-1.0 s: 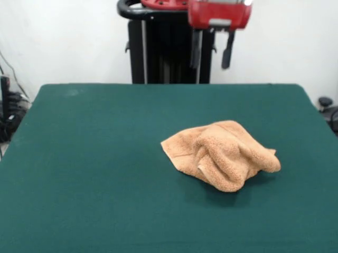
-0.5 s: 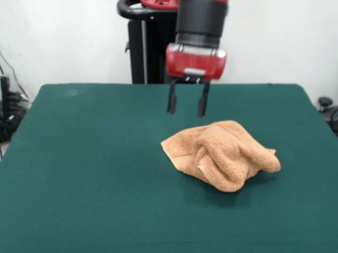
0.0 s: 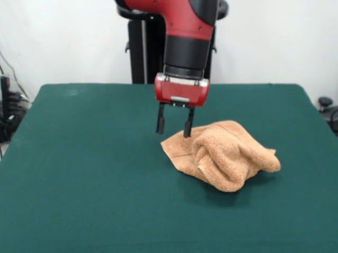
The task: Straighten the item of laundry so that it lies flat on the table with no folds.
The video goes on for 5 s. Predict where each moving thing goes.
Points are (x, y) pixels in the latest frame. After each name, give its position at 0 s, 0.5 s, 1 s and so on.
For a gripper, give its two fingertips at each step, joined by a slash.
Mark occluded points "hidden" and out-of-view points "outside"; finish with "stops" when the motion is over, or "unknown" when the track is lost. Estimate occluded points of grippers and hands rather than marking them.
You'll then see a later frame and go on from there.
orange towel: (222, 154) (222, 154) (223, 154) (223, 154) (222, 155) (222, 155) (223, 155) (227, 155) (230, 157) (238, 152) (243, 139)
red and black robot gripper: (160, 133)/(186, 137) (167, 141)/(193, 144) (178, 146)/(205, 149) (178, 149)/(204, 154) (170, 156)/(196, 160) (168, 159)/(193, 161) (172, 158)/(194, 161) (183, 157)/(194, 160) (188, 154)/(197, 157) (194, 120)/(204, 124) (222, 71)/(232, 76)

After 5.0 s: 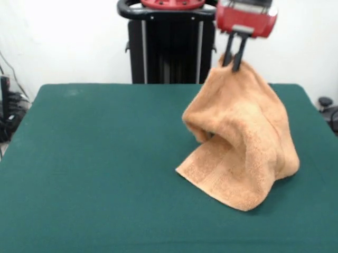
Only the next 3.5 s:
orange towel: (243, 137) (246, 111) (234, 125) (230, 133) (234, 126) (241, 98) (247, 74) (261, 48)
red and black robot gripper: (225, 66)/(235, 71) (249, 30)/(259, 35) (201, 65)/(210, 70) (193, 84)/(201, 88) (211, 69)/(220, 73) (245, 17)/(253, 22) outside outside

